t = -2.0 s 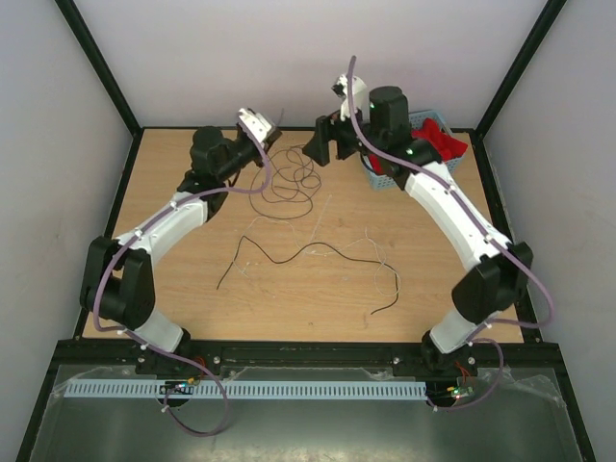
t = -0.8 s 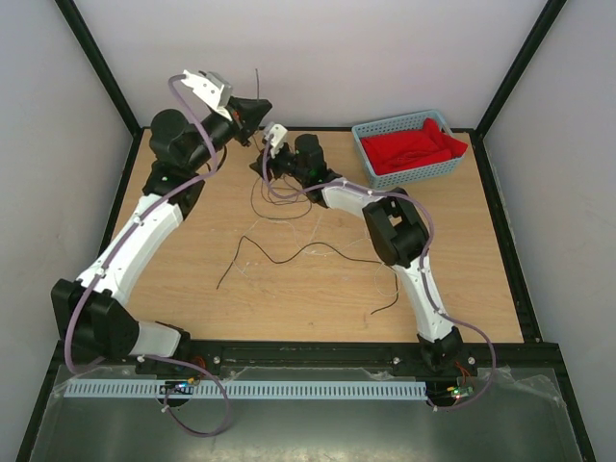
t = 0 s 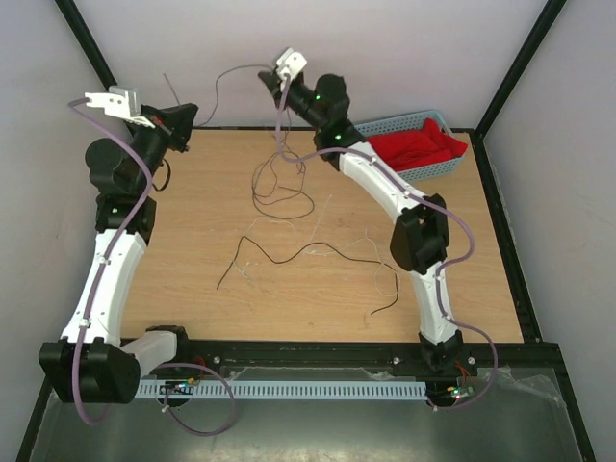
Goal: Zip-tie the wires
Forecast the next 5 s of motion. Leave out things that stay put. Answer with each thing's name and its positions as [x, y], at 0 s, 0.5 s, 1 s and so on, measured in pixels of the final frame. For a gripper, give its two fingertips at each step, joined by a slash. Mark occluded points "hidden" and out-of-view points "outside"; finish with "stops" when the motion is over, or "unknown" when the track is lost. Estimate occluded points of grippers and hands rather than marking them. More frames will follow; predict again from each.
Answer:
grey wire: [250, 101] [229, 115] [282, 177] [303, 219] [296, 232] [291, 249] [292, 255] [298, 253] stops
robot's left gripper: [195, 105]/[196, 105] [164, 110]/[164, 110] [225, 176]/[226, 176] [239, 212]/[240, 212] [236, 226]/[237, 226] [228, 242]/[229, 242] [226, 251]/[229, 250] [219, 260]/[229, 253] [191, 241]/[216, 228] [186, 208]/[219, 208] [191, 207]/[225, 212]
robot's right gripper: [261, 73]/[261, 73] [298, 98]/[298, 98] [362, 176]/[362, 176] [378, 227]/[378, 227] [378, 234]/[378, 234] [373, 250]/[381, 244] [367, 249]/[388, 236] [368, 234]/[394, 219] [342, 217]/[368, 202] [286, 180]/[311, 172] [284, 183]/[287, 182]

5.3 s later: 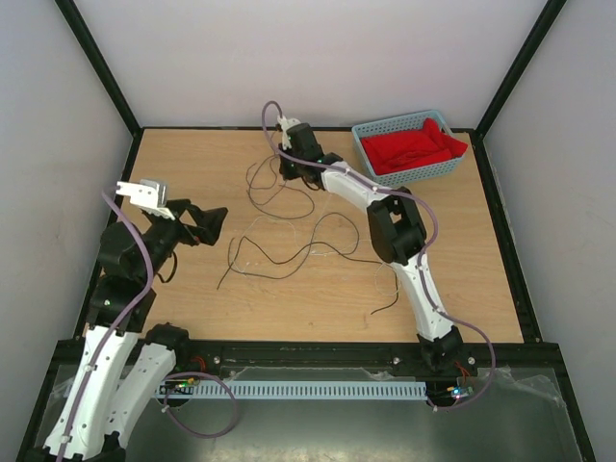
thin purple wire: [278, 164] [289, 127] [302, 126] [305, 134] [304, 142] [287, 146] [276, 148] [267, 145] [249, 125] [244, 123] [221, 163]
dark brown wire: [279, 191] [282, 191] [284, 192] [284, 194] [284, 194] [283, 195] [283, 195] [283, 195] [288, 186] [316, 180] [317, 187]
robot's left gripper: [191, 199]/[225, 207] [190, 168]/[226, 181] [235, 145]/[260, 164] [289, 136]/[310, 166] [303, 146]/[304, 147] [263, 109]/[263, 109] [239, 98]/[240, 98] [233, 102]/[234, 102] [169, 123]/[170, 124] [146, 156]/[146, 156] [102, 185]/[103, 184]
robot's right gripper: [282, 170]/[282, 170] [298, 78]/[298, 78] [310, 76]/[310, 76] [314, 90]/[314, 90] [316, 98]/[316, 98] [313, 137]/[339, 125] [302, 184]/[324, 172] [285, 177]/[294, 171] [302, 123]/[302, 123] [328, 66]/[333, 64] [344, 73]/[353, 70]

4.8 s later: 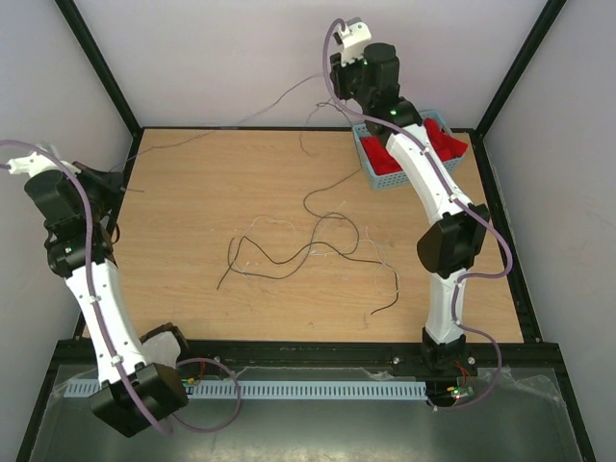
thin purple wire: [243, 124] [198, 205] [204, 203] [202, 189] [185, 163] [161, 138] [141, 133] [127, 147] [130, 147] stops
dark brown wire: [333, 178] [299, 197] [293, 193] stops
robot's left gripper: [117, 174]/[117, 173] [94, 196]/[94, 195] [132, 174]/[132, 174] [137, 144]/[137, 144] [98, 86]/[99, 86] [45, 27]/[46, 27] [34, 7]/[34, 6] [37, 8]/[38, 7] [49, 9]/[49, 8] [54, 3]/[54, 3] outside
robot's right gripper: [334, 73]/[343, 69] [348, 77]/[362, 72] [301, 149]/[323, 141] [297, 188]/[318, 182] [314, 181]/[338, 175] [329, 177]/[353, 170] [302, 186]/[323, 179] [237, 211]/[251, 193] [201, 230]/[212, 206] [177, 238]/[187, 213] [173, 218]/[175, 215]

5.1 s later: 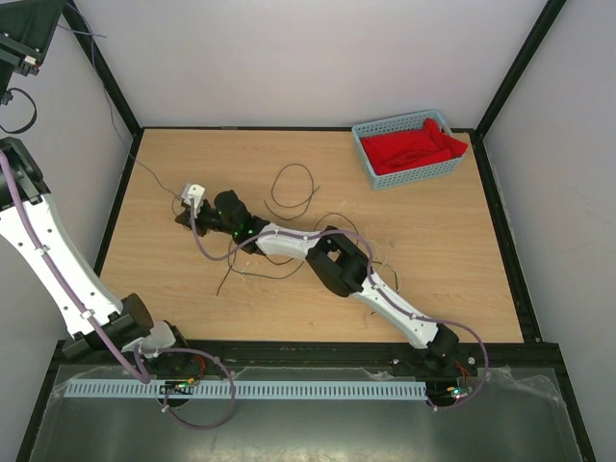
thin purple wire: [131, 143] [151, 135] [240, 168] [292, 211] [326, 243] [330, 255] [334, 262] stops
dark brown wire: [293, 193] [293, 193] [293, 193] [293, 193] [293, 193] [293, 193] [293, 193] [293, 193] [293, 193] [291, 194] [294, 177]
robot's left gripper: outside [39, 23]/[39, 23] [130, 116]/[130, 115] [205, 192]/[205, 191] [218, 236]/[219, 235] [219, 246]/[220, 244] [214, 260]/[221, 246] [190, 239]/[206, 220] [193, 221]/[211, 211] [193, 217]/[212, 210] [192, 207]/[210, 201]
robot's right gripper: [177, 218]/[177, 218] [219, 155]/[219, 155] [314, 145]/[314, 145] [413, 193]/[413, 193] [416, 221]/[419, 220] [404, 247]/[430, 233] [383, 210]/[414, 198] [326, 190]/[352, 184] [297, 171]/[319, 165] [302, 174]/[311, 171] [305, 167]/[305, 167]

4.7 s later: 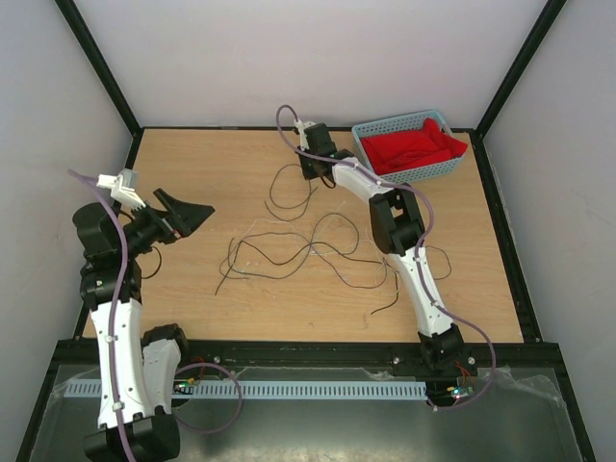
dark brown wire: [291, 194] [296, 164] [310, 165] [310, 205] [312, 217] [314, 222] [312, 218] [304, 218] [301, 218] [300, 220] [304, 224]
robot's left gripper: [193, 214]/[211, 207] [197, 192]/[215, 188] [232, 172]/[257, 179] [260, 182]/[285, 195] [272, 198]/[288, 207] [264, 203]/[281, 212] [246, 227]/[264, 231] [257, 235]/[269, 231] [276, 235]/[286, 232] [291, 230]/[300, 229] [297, 224]/[299, 224]
robot's right gripper: [305, 172]/[305, 172] [310, 132]/[310, 132] [330, 118]/[330, 118] [333, 160]/[333, 160] [337, 175]/[337, 175] [338, 179]/[338, 179] [337, 177]/[337, 177] [331, 176]/[331, 176] [325, 178]/[325, 178] stops

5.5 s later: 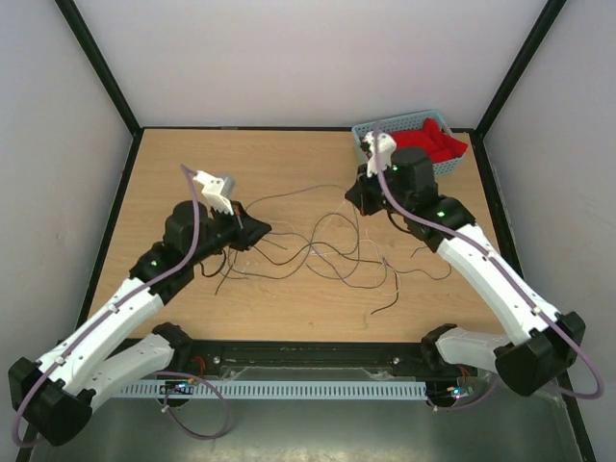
dark brown wire: [309, 228] [312, 258] [303, 263] stops
robot's left gripper: [270, 227]/[271, 227] [250, 255]/[251, 256] [242, 256]/[243, 256] [240, 264]/[240, 264] [240, 272]/[240, 272] [235, 275]/[241, 273] [225, 253]/[243, 250] [203, 213]/[229, 217] [202, 207]/[229, 214] [206, 211]/[232, 219] [207, 211]/[233, 219]
robot's right gripper: [348, 194]/[348, 194] [352, 236]/[352, 236] [336, 241]/[336, 241] [334, 250]/[335, 249] [336, 249]/[343, 245] [335, 247]/[345, 240] [329, 239]/[346, 227] [330, 203]/[350, 197] [332, 197]/[350, 196] [334, 201]/[350, 200] [339, 202]/[344, 201]

